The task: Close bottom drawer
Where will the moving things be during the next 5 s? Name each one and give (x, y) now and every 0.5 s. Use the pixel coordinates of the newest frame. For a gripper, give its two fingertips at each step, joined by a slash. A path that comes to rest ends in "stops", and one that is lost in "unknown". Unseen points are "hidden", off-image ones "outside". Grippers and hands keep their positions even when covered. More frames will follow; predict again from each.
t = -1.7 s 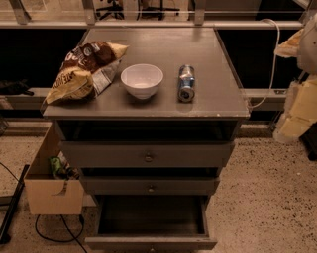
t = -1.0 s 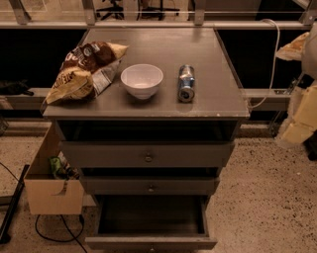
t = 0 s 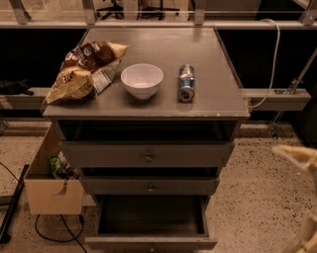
robot gripper with yellow fingers: (273, 149)/(282, 251) (254, 163)/(265, 250) (235, 176)/(248, 247) (231, 190)/(232, 251) (236, 196)/(229, 251) (233, 197)/(225, 251) (230, 197)/(221, 251) (223, 198)/(216, 251) (217, 200)/(214, 251) (211, 214)/(209, 242) (204, 228)/(204, 233)

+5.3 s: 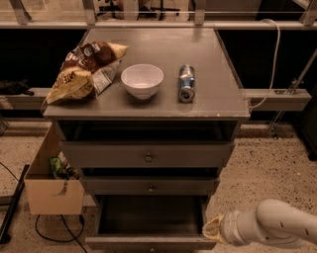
robot gripper with yellow fingers: (203, 229)/(203, 233) (200, 234)/(200, 238) (198, 237)/(199, 241) (196, 241)/(196, 245) (193, 245)/(193, 249) (188, 251)/(189, 251) (181, 251)/(182, 251) stops

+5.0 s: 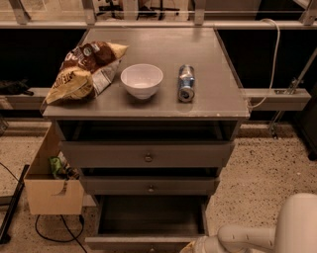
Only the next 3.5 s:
gray wooden drawer with knob: (152, 223) (152, 223) (151, 220) (151, 216) (151, 216) (151, 212) (152, 210) (152, 207)
robot gripper with yellow fingers: (180, 251)/(181, 251) (179, 247)/(183, 251) (179, 242)/(183, 251) (178, 238)/(182, 250) (174, 237)/(176, 240) (173, 232)/(176, 234) (173, 230)/(176, 233) (167, 226)/(170, 229)

